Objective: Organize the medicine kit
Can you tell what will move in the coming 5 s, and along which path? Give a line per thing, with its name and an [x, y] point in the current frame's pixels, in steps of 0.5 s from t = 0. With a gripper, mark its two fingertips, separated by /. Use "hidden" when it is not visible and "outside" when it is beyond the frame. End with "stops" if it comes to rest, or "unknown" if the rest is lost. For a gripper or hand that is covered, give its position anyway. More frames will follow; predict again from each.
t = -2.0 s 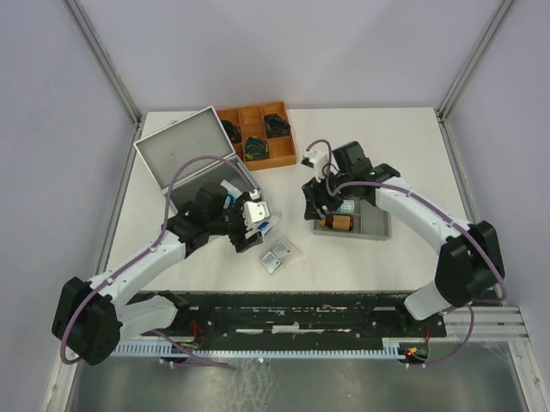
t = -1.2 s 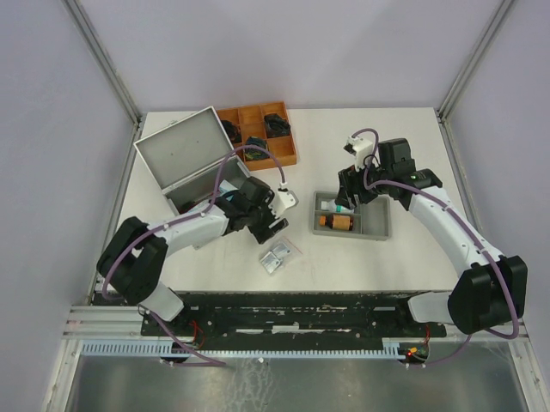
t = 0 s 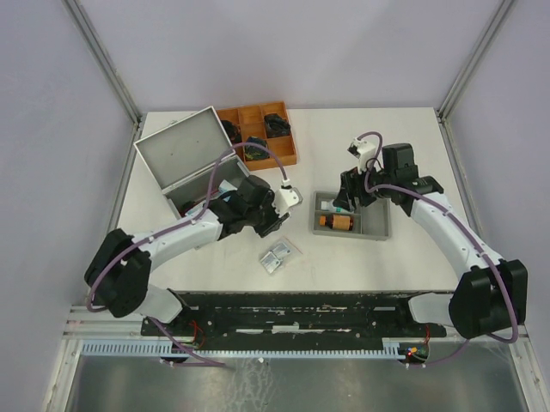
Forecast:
white roll with blue label: hidden [292, 190] [301, 192] [316, 193] [351, 190] [378, 211] [375, 217] [369, 220] stops
robot's left gripper: [275, 221]/[279, 228] [288, 197]/[291, 203] [302, 198]/[305, 203] [295, 192]/[302, 206] [274, 206]/[286, 227] [279, 229]/[286, 255] [277, 234]/[281, 261] [269, 240]/[273, 267] [269, 247]/[274, 271] [275, 251]/[277, 259] [276, 256]/[276, 256]
robot's right gripper: [334, 202]/[348, 193] [308, 185]/[317, 175] [297, 185]/[302, 177] [300, 187]/[302, 184] [347, 174]/[352, 171] [369, 202]/[374, 200] [368, 205]/[375, 203] [364, 206]/[381, 200] [364, 201]/[382, 195] [362, 204]/[380, 199] [361, 205]/[378, 199]

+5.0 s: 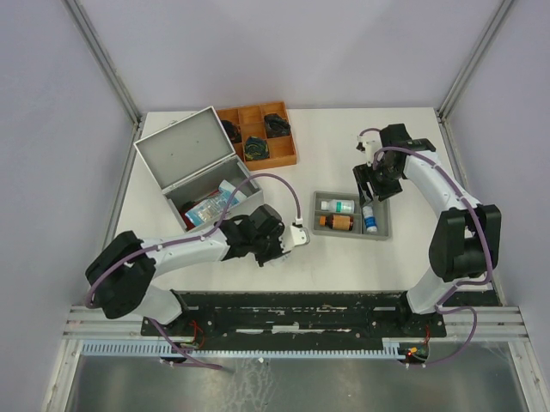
grey metal first-aid box: [200, 177] [200, 177] [200, 177] [200, 177] [200, 177] [200, 177] [200, 177] [202, 178] [212, 188] [223, 197] [240, 185]
clear bag of sachets: [278, 254] hidden hidden hidden hidden hidden [205, 199] [205, 200] [213, 206] [220, 213] [236, 201]
robot's left gripper: [277, 256]/[277, 256] [264, 222]/[264, 222] [222, 185]/[222, 185] [207, 201]/[207, 202] [200, 204]/[206, 215] [195, 186]/[207, 205] [169, 184]/[192, 196] [158, 203]/[178, 207] [172, 205]/[178, 206] [183, 206]/[187, 207] [202, 188]/[205, 188]
robot's right gripper: [361, 205]/[379, 199] [358, 202]/[375, 197] [355, 208]/[371, 202] [354, 209]/[370, 203] [354, 209]/[370, 203] [367, 206]/[385, 199] [381, 215]/[399, 210] [378, 216]/[396, 212] [377, 217]/[394, 213] stops

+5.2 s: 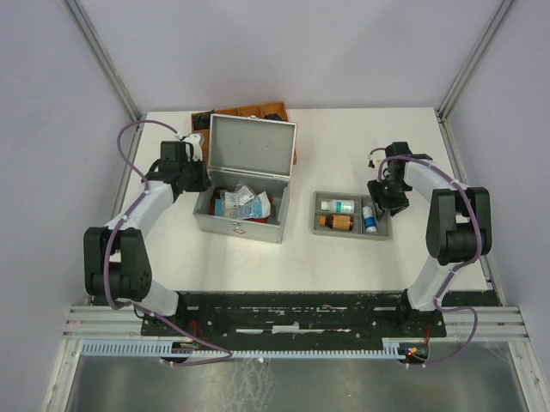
grey metal first-aid box: [246, 179] [259, 179] [260, 179] [260, 179] [260, 179] [260, 179] [260, 179] [261, 179] [277, 179] [297, 179] [297, 179]
grey divided tray: [352, 215] [352, 216] [364, 216] [362, 214] [359, 212] [359, 207] [360, 198] [358, 195] [355, 193] [349, 190] [334, 189]
amber medicine bottle: [336, 222] [337, 223] [349, 227] [343, 226] [338, 224] [336, 219] [336, 211] [334, 208] [331, 206] [326, 204] [312, 205]
white bottle with green label: [338, 206] [337, 207] [346, 208] [341, 206] [337, 204] [336, 198] [336, 190] [333, 186] [331, 184] [325, 181] [310, 182]
white roll with blue label: [370, 219] [370, 219] [380, 216] [378, 215] [376, 213] [375, 209] [377, 201] [375, 198] [373, 196] [368, 193] [354, 191]
clear bag of sachets: [242, 196] [254, 197] [254, 197] [254, 197] [254, 197] [254, 197] [254, 197] [256, 197] [272, 199] [291, 203] [291, 203]
robot's left gripper: [208, 184]/[211, 184] [219, 191]/[230, 191] [205, 171]/[225, 172] [212, 171]/[232, 174] [218, 169]/[237, 174] [208, 169]/[232, 174] [189, 177]/[213, 176] [211, 193]/[229, 189] [247, 206]/[263, 207] [260, 206]/[275, 210] [229, 175]/[250, 180]
robot's right gripper: [378, 218]/[391, 215] [385, 215]/[388, 214] [396, 211]/[396, 211] [395, 206]/[395, 206] [393, 209]/[393, 209] [395, 203]/[395, 203] [397, 192]/[397, 192] [395, 191]/[395, 191] [392, 191]/[392, 191] [389, 187]/[389, 187] [372, 184]/[372, 184]

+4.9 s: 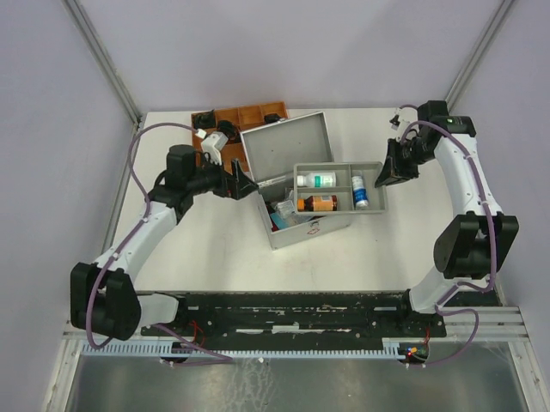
grey divided tray: [339, 188] [320, 191] [308, 188] [306, 190] [303, 195] [303, 197] [303, 198] stops
amber medicine bottle: [317, 203] [299, 208] [289, 205] [288, 209] [288, 214] stops
white bottle with green label: [316, 180] [297, 184] [285, 182] [283, 187] [281, 193] [281, 195] stops
white roll with blue label: [359, 191] [341, 193] [327, 186] [324, 188] [322, 191] [321, 193] [321, 195] stops
robot's left gripper: [239, 181]/[258, 186] [211, 168]/[236, 172] [207, 165]/[233, 169] [208, 164]/[233, 169] [208, 164]/[233, 169] [209, 164]/[234, 169] [209, 164]/[234, 169] [209, 164]/[234, 170] [208, 164]/[233, 169] [213, 164]/[237, 172] [228, 152]/[248, 154]
robot's right gripper: [378, 184]/[378, 184] [358, 183]/[358, 183] [344, 176]/[344, 176] [338, 177]/[338, 177] [336, 179]/[336, 179] [336, 179]/[336, 179] [334, 184]/[336, 184] [329, 181]/[340, 179] [332, 175]/[348, 170] [340, 188]/[361, 179] [345, 194]/[371, 181]

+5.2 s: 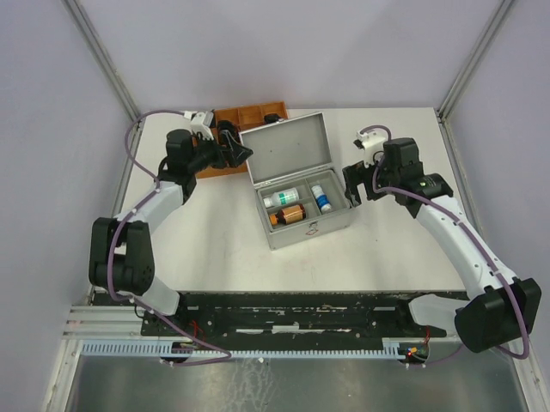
grey metal first-aid box: [297, 179] [298, 179] [299, 180] [299, 181] [298, 183] [299, 183] [304, 184] [310, 186] [313, 190] [314, 199] [316, 208]
grey divided tray: [304, 202] [305, 202] [306, 202] [306, 203] [306, 203] [306, 203] [310, 204] [313, 207] stops
amber medicine bottle: [287, 215] [288, 215] [290, 216] [290, 216] [290, 216] [290, 216] [293, 218] [296, 220] stops
white bottle with green label: [281, 198] [282, 198] [283, 199] [284, 199] [284, 199] [284, 199] [287, 201] [291, 202] stops
white roll with blue label: [321, 199] [323, 199] [324, 200] [324, 200] [324, 200] [324, 200] [327, 202] [331, 205] stops
robot's left gripper: [233, 150]/[252, 151] [249, 147]/[265, 149] [249, 145]/[265, 156] [248, 168]/[261, 190] [231, 152]/[253, 159] [242, 153]/[261, 152] [254, 149]/[269, 149] [259, 149]/[271, 154] [267, 151]/[277, 165] [274, 164]/[284, 183] [274, 177]/[283, 202]
robot's right gripper: [347, 193]/[373, 180] [352, 192]/[378, 180] [354, 192]/[380, 181] [355, 192]/[381, 181] [356, 193]/[382, 184] [356, 194]/[381, 184] [355, 195]/[380, 186] [340, 170]/[362, 163] [332, 155]/[352, 144] [340, 174]/[356, 152] [355, 201]/[371, 177]

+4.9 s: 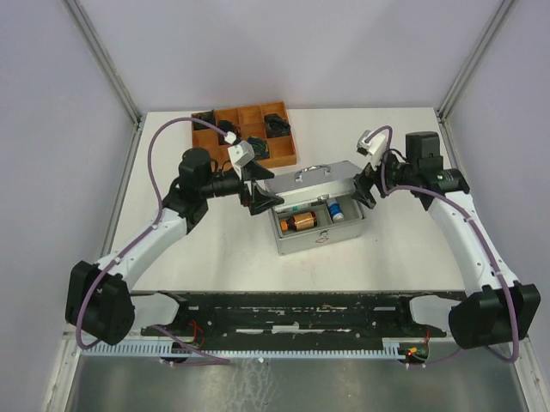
grey metal first-aid box: [315, 207] [316, 210] [316, 210] [315, 208] [312, 197] [308, 189] [305, 187] stops
robot's left gripper: [275, 176]/[284, 200] [276, 188]/[287, 215] [286, 206]/[293, 237] [292, 206]/[296, 237] [289, 194]/[296, 223] [285, 192]/[293, 222] stops
robot's right gripper: [352, 194]/[367, 171] [364, 226]/[381, 204] [356, 244]/[371, 223] [334, 253]/[343, 233] [322, 235]/[333, 220] [314, 220]/[328, 211] [310, 216]/[323, 210] [307, 216]/[318, 210] [308, 220]/[316, 213] [307, 219]/[315, 210] [306, 214]/[314, 208]

